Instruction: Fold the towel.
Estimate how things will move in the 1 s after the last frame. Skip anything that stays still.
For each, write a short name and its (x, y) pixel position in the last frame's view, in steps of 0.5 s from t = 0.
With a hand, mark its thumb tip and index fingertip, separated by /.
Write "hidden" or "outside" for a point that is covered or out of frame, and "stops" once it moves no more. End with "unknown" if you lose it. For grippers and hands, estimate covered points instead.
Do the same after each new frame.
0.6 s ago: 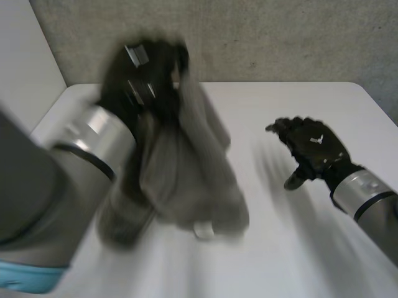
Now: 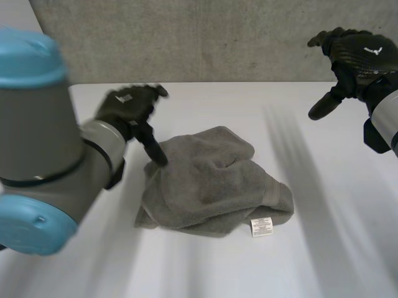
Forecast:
left hand: (163, 163)/(167, 95) (147, 142)/(145, 71) (134, 187)/(142, 131)
right hand: (312, 116)/(309, 45) (308, 124)/(304, 54) (226, 241)/(187, 196)

